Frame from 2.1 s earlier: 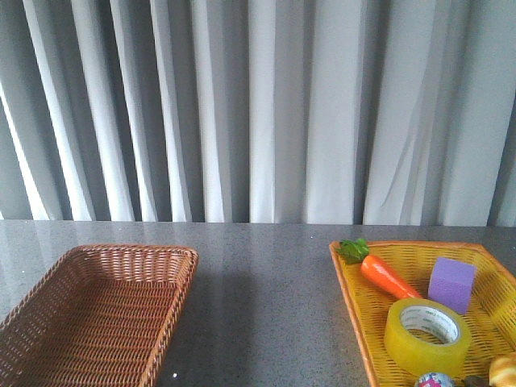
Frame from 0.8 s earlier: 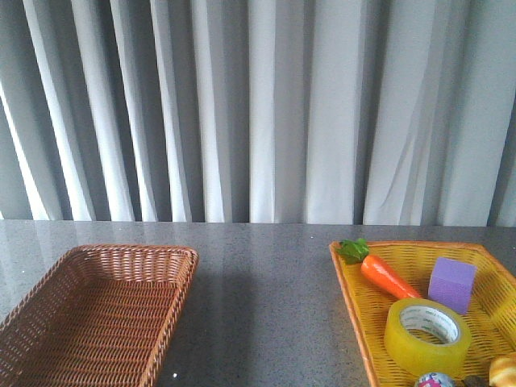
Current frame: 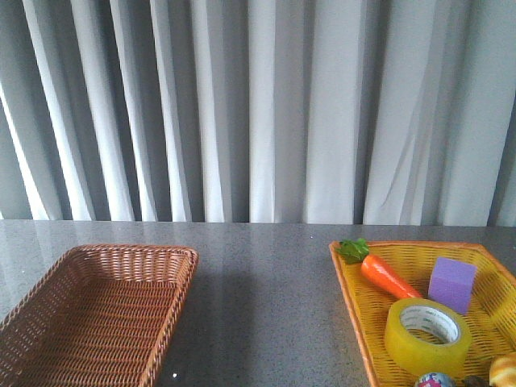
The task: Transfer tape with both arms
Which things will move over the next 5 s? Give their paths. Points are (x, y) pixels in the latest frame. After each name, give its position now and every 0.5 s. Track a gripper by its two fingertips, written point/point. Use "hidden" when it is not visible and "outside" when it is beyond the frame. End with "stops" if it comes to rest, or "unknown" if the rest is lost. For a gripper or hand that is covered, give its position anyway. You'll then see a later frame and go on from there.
yellow tape roll: (427, 337) (427, 337) (427, 337) (427, 337) (427, 337) (427, 337) (427, 308) (368, 282) (285, 297) (271, 347) (271, 351)
robot's left gripper: outside outside outside outside outside/(7, 285) outside/(7, 290) outside/(8, 292) outside/(8, 293) outside/(8, 300) outside/(7, 304) outside/(11, 305)
robot's right gripper: outside outside (514, 261)/outside (469, 289)/(513, 286) (441, 313)/(479, 311) (439, 337)/(467, 334) (448, 329)/(462, 328) (386, 218)/(398, 217) (294, 296)/(304, 290) (288, 334)/(302, 325) (293, 225)/(324, 214)

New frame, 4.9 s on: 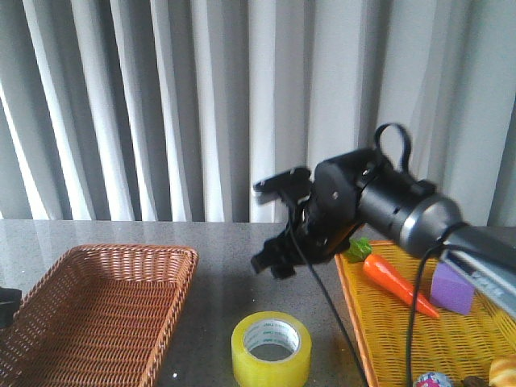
yellow tape roll: (271, 351) (271, 351) (271, 351) (271, 351) (271, 351) (271, 351) (271, 351) (271, 351) (265, 354) (254, 295) (171, 245)
robot's left gripper: outside/(7, 304) outside/(41, 310) (23, 295)/(64, 301) (135, 217)/(167, 227) (220, 289)/(248, 296) (233, 313)/(261, 322) (228, 328)/(255, 337) (237, 347)/(258, 353) (239, 348)/(250, 351) (233, 278)/(245, 282) (135, 224)/(148, 228)
robot's right gripper: (279, 269)/(308, 256) (468, 153)/(509, 149) outside outside stops

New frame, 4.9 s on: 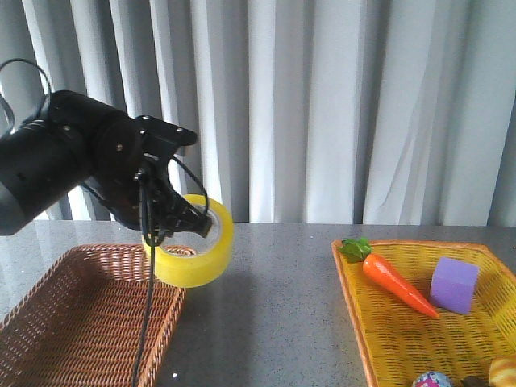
yellow tape roll: (188, 240) (98, 268) (101, 306) (103, 329) stops
robot's left gripper: (158, 224)/(170, 229) (69, 260)/(83, 262) (72, 307)/(84, 309) (71, 318)/(90, 321) (55, 270)/(87, 273) outside outside outside outside outside outside

